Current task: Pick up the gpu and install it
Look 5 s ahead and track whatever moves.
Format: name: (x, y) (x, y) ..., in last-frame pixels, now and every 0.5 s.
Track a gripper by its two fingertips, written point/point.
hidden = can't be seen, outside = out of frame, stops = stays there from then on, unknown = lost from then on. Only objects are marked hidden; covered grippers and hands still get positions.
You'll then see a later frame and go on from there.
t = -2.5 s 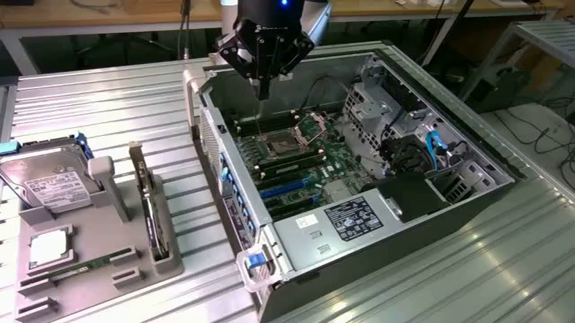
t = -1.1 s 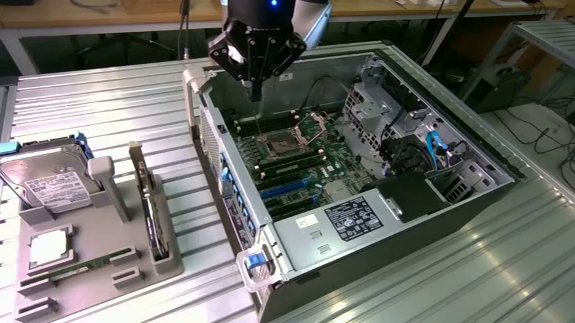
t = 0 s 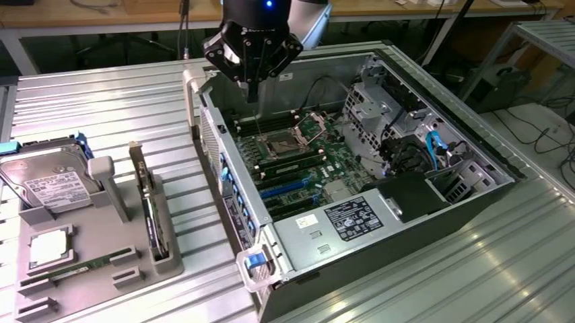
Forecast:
gripper: (251, 98)/(250, 98) (248, 99)/(248, 99) (247, 101)/(246, 101) (245, 102)/(244, 103) (243, 104)/(242, 104) (240, 105)/(239, 105) (238, 107)/(237, 107) (236, 108)/(236, 108) (233, 110)/(232, 110) (230, 112)/(230, 112) (228, 113)/(228, 113)

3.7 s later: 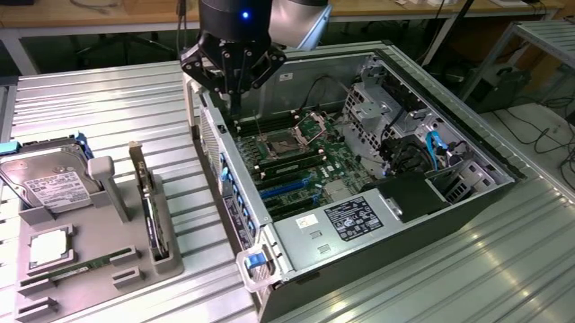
gripper: (234, 109)/(234, 109) (231, 111)/(231, 111) (229, 112)/(229, 112) (228, 114)/(227, 114) (226, 115)/(225, 115) (224, 117)/(223, 117) (220, 119)/(219, 119) (216, 121)/(216, 121) (211, 124)/(211, 124) (206, 126)/(206, 126) (202, 127)/(202, 127)

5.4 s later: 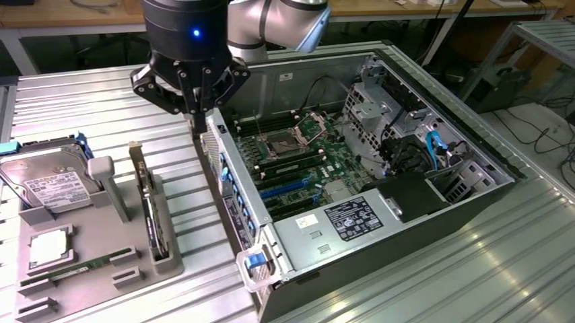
gripper: (199, 128)/(199, 128) (194, 130)/(193, 130) (186, 133)/(186, 133) (176, 136)/(175, 136) (166, 139)/(166, 139) (155, 142)/(154, 142) (144, 145)/(144, 145) (133, 149)/(132, 149) (125, 152)/(124, 152) stops

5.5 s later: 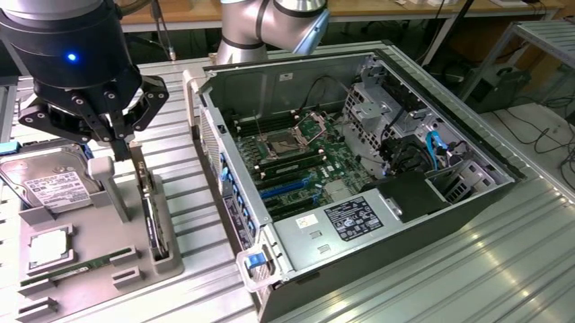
gripper: (124, 154)/(124, 154) (124, 155)/(124, 155) (125, 155)/(123, 155) (136, 152)/(112, 158) (147, 150)/(102, 161) (151, 150)/(100, 163) (150, 152)/(100, 165) (150, 153)/(100, 165) (151, 155)/(101, 167) (152, 158)/(102, 170) (153, 162)/(105, 175)

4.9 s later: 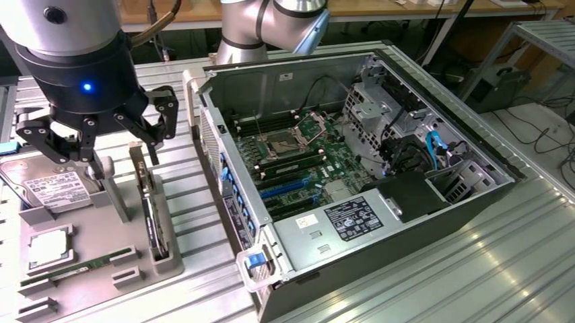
gripper: (153, 161)/(104, 174) (154, 166)/(106, 178) (155, 171)/(109, 183) (156, 175)/(111, 187) (158, 179)/(113, 191) (159, 183)/(115, 195) (160, 187)/(117, 199) (161, 190)/(119, 202) (162, 194)/(120, 206) (163, 197)/(122, 210) (164, 200)/(123, 212)

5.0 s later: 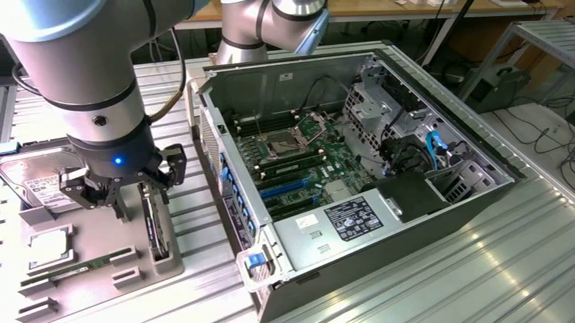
gripper: (164, 200)/(123, 212) (165, 203)/(125, 214) (166, 206)/(127, 217) (167, 209)/(129, 220) (167, 211)/(130, 222) stops

